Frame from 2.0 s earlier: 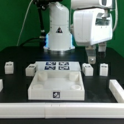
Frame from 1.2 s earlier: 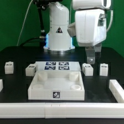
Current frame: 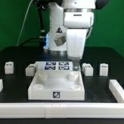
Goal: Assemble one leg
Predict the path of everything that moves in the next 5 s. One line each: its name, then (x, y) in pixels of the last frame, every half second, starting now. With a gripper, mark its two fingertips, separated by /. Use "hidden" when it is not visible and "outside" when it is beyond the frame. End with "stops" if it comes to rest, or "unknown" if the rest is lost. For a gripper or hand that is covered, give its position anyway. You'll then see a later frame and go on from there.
white square tabletop: (57, 85) (57, 85) (57, 85) (57, 85) (57, 85) (57, 87) (57, 87) (73, 89) (82, 90) (88, 94) (91, 94)
gripper: (78, 70)/(79, 64) (63, 70)/(66, 63) (62, 74)/(63, 67) (56, 81)/(57, 73) (56, 82)/(57, 74) (56, 78)/(57, 77) (56, 78)/(56, 77) (68, 78)/(68, 78) (76, 80)/(76, 80) (80, 84)/(80, 83) (83, 85)/(83, 84)

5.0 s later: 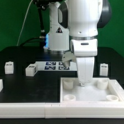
gripper: (83, 85)/(83, 84) (83, 87)/(82, 82) (84, 89)/(82, 80) (83, 76)/(84, 69) (82, 71)/(86, 65) (80, 70)/(92, 65) (82, 67)/(99, 65) (83, 66)/(102, 66) (88, 66)/(105, 66) (87, 65)/(104, 65) (91, 64)/(108, 64)

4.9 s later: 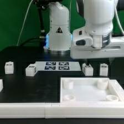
white table leg: (104, 70) (104, 70) (104, 70) (104, 70) (104, 70) (104, 68) (105, 65) (106, 61) (107, 60) (108, 58) (110, 57)
gripper: (90, 65)/(107, 64) (94, 64)/(111, 63) (93, 65)/(110, 66) (97, 64)/(114, 65) (98, 68)/(115, 69) (102, 69)/(111, 69) (103, 69)/(110, 69) (102, 59)/(110, 59) (103, 57)/(111, 57) (103, 61)/(112, 60) (106, 57)/(115, 56)

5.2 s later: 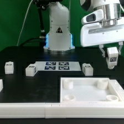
white table leg: (112, 58) (107, 58) (104, 60) (109, 67) (112, 71) (112, 75) (113, 81) (114, 82) (115, 83) (115, 84) (114, 85)
gripper: (108, 57)/(116, 56) (102, 57)/(110, 56) (99, 59)/(108, 58) (105, 67)/(115, 65) (105, 69)/(115, 67) (105, 71)/(116, 70) (106, 79)/(117, 78) (108, 79)/(118, 78) (109, 81)/(119, 80) (108, 82)/(118, 81) (108, 83)/(118, 82)

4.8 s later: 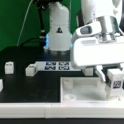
gripper: (108, 83)/(118, 82) (103, 84)/(122, 82) (101, 84)/outside (105, 73)/outside (101, 78)/outside (95, 79)/(120, 74) (97, 80)/(121, 75) (101, 81)/outside (108, 80)/(118, 78) (107, 80)/(119, 78) (108, 78)/(119, 80)

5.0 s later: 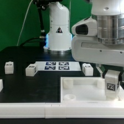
gripper: (108, 78)/(119, 80) (111, 77)/(119, 82) (108, 75)/(123, 85) (103, 77)/outside (101, 80)/outside (103, 81)/outside (108, 80)/(120, 79) (108, 79)/(119, 82) (110, 78)/(118, 83) (106, 76)/outside (102, 78)/outside

